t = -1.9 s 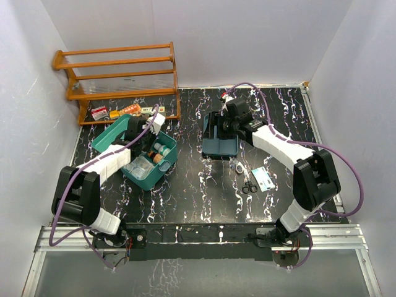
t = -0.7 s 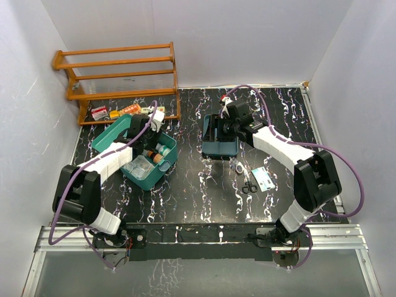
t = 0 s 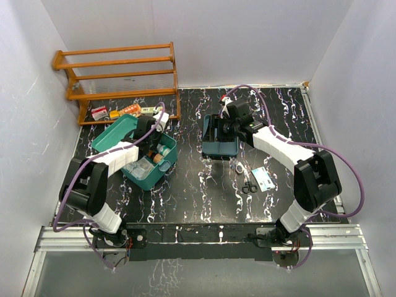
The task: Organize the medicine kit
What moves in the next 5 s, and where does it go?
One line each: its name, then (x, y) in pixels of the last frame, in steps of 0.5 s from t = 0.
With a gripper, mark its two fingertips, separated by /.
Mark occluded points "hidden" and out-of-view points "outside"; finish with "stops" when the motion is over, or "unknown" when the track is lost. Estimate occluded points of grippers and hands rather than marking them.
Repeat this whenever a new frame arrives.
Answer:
tape roll in clear bag: (236, 166) (236, 166) (236, 166) (236, 166) (236, 166) (236, 166) (236, 166) (236, 164) (232, 153) (229, 127) (227, 119)
robot's left gripper: (151, 140)/(154, 141) (152, 141)/(154, 142) (152, 143)/(157, 144) (141, 123)/(153, 126) (136, 129)/(159, 130) (156, 128)/(175, 129) (159, 129)/(177, 128) (156, 139)/(173, 134) (159, 134)/(174, 126) (158, 131)/(174, 126) (160, 125)/(178, 123)
robot's right gripper: (204, 139)/(216, 139) (204, 139)/(216, 139) (204, 139)/(216, 139) (216, 130)/(230, 132) (240, 156)/(255, 161) (243, 172)/(256, 175) (239, 166)/(245, 166) (239, 167)/(244, 167) (238, 160)/(240, 160) (232, 123)/(234, 124) (229, 122)/(231, 123)

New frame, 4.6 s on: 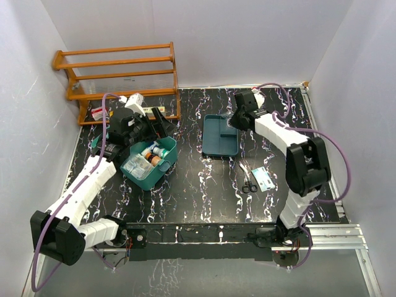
light blue and white flat packet: (263, 179) (263, 179) (263, 179) (263, 179) (263, 179) (263, 179) (263, 179) (261, 177) (250, 165) stops
robot's left gripper: (158, 130)/(175, 126) (161, 125)/(179, 123) (161, 125)/(179, 124) (163, 122)/(181, 123) (160, 121)/(179, 123) (161, 122)/(179, 125) (160, 126)/(177, 128) (160, 127)/(177, 128) stops
robot's right gripper: (232, 124)/(234, 125) (229, 123)/(231, 124) (228, 130)/(231, 133) (229, 124)/(236, 129) (242, 143)/(256, 150) (260, 169)/(274, 175) (261, 177)/(271, 182) (258, 176)/(264, 179) (247, 161)/(253, 165) (247, 159)/(256, 161) (250, 161)/(253, 162)

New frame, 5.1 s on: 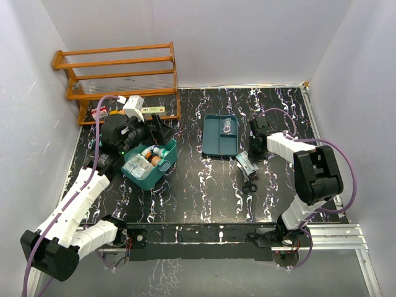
light blue and white flat packet: (247, 163) (245, 164) (245, 164) (247, 163) (248, 163) (247, 164) (245, 160) (237, 149) (228, 141) (228, 143) (228, 145)
robot's left gripper: (157, 128)/(176, 130) (157, 128)/(175, 130) (157, 129)/(175, 130) (157, 129)/(175, 130) (156, 129)/(175, 130) (156, 129)/(174, 130) (156, 129)/(174, 130) (154, 130)/(173, 131) (151, 133)/(170, 134) stops
robot's right gripper: (251, 161)/(253, 161) (247, 158)/(255, 159) (241, 162)/(252, 163) (250, 161)/(253, 162) (250, 158)/(255, 160) (247, 163)/(254, 163) (250, 161)/(251, 161) (243, 147)/(245, 148) (230, 141)/(232, 142) (230, 143)/(231, 144) (230, 147)/(231, 148)

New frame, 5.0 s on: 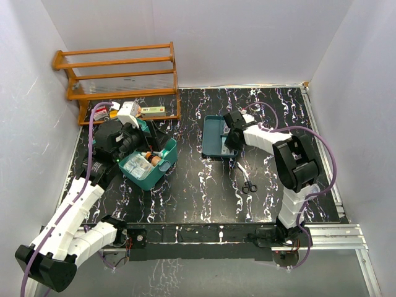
black-handled scissors: (247, 179) (247, 179) (247, 179) (247, 179) (245, 180) (243, 181) (244, 180) (238, 166) (222, 148) (211, 139) (211, 141)
robot's right gripper: (229, 147)/(231, 148) (226, 143)/(234, 146) (238, 149)/(254, 153) (242, 176)/(255, 177) (241, 184)/(248, 184) (240, 185)/(246, 185) (242, 182)/(248, 183) (239, 169)/(245, 170) (217, 143)/(222, 145) (211, 141)/(216, 142) (210, 143)/(216, 144)

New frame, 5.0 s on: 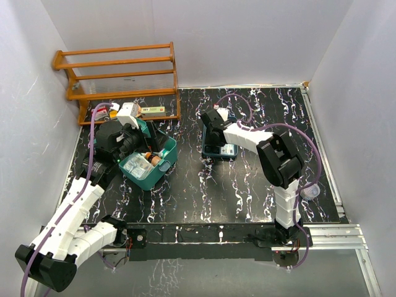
teal medicine box with hinged lid: (136, 152) (136, 152) (136, 152) (136, 154) (137, 156) (137, 156) (137, 157) (137, 157) (137, 158) (147, 160) (171, 159)
blue divided tray: (220, 137) (220, 137) (220, 137) (220, 137) (220, 137) (220, 137) (222, 137) (225, 136) (229, 134) (241, 127) (251, 129)
light blue and white flat packet: (228, 146) (228, 146) (228, 146) (228, 146) (228, 146) (227, 146) (229, 146) (232, 145) (236, 144) (247, 140) (257, 144)
black-handled scissors: (211, 141) (211, 141) (211, 141) (211, 141) (211, 141) (212, 141) (213, 141) (216, 140) (219, 138) (230, 132) (239, 135)
brown bottle with orange cap: (152, 158) (152, 158) hidden hidden hidden hidden hidden hidden (158, 162) (168, 161) (189, 155)
white bottle with green label: (160, 152) hidden hidden hidden hidden hidden hidden hidden hidden hidden (193, 145)
clear bag of white sachets: (139, 166) (139, 166) (139, 167) (142, 169) (147, 171) (148, 171) (148, 171) (149, 171) (150, 171) (162, 172) (188, 166)
robot's left gripper: (148, 135)/(168, 136) (150, 147)/(170, 149) (156, 165)/(172, 165) (162, 166)/(176, 166) (168, 165)/(181, 164) (168, 165)/(181, 163) (168, 166)/(180, 165) (169, 166)/(180, 165) (171, 164)/(183, 162) (182, 154)/(193, 153) (202, 145)/(214, 143)
robot's right gripper: (210, 143)/(216, 144) (210, 135)/(219, 136) (222, 143)/(231, 145) (221, 145)/(230, 146) (219, 143)/(226, 144) (220, 143)/(223, 143) (222, 142)/(225, 142) (222, 143)/(223, 143) (228, 141)/(229, 141) (240, 132)/(242, 133) (250, 136)/(252, 136)

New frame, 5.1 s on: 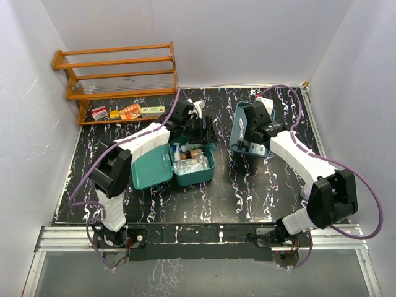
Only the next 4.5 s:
blue divided tray: (252, 129) (249, 131) (232, 127) (197, 137) (197, 145) stops
light blue and white flat packet: (258, 144) (257, 146) (242, 141) (210, 147) (209, 153) (208, 155) stops
black-handled scissors: (240, 136) (238, 138) (223, 136) (193, 145) (191, 152) (190, 154) stops
robot's left gripper: (206, 143)/(218, 142) (205, 138)/(219, 138) (164, 118)/(185, 119) (134, 133)/(157, 127) (130, 144)/(151, 135) (131, 146)/(151, 136) (131, 147)/(151, 137) (131, 148)/(151, 138) (129, 156)/(149, 146) (131, 167)/(147, 155)
robot's right gripper: (250, 137)/(252, 137) (249, 141)/(251, 142) (230, 131)/(232, 131) (199, 144)/(201, 143) (198, 149)/(200, 149) (197, 152)/(199, 152) (197, 153)/(199, 152) (198, 154)/(199, 154) (194, 150)/(203, 147) (208, 133)/(221, 133)

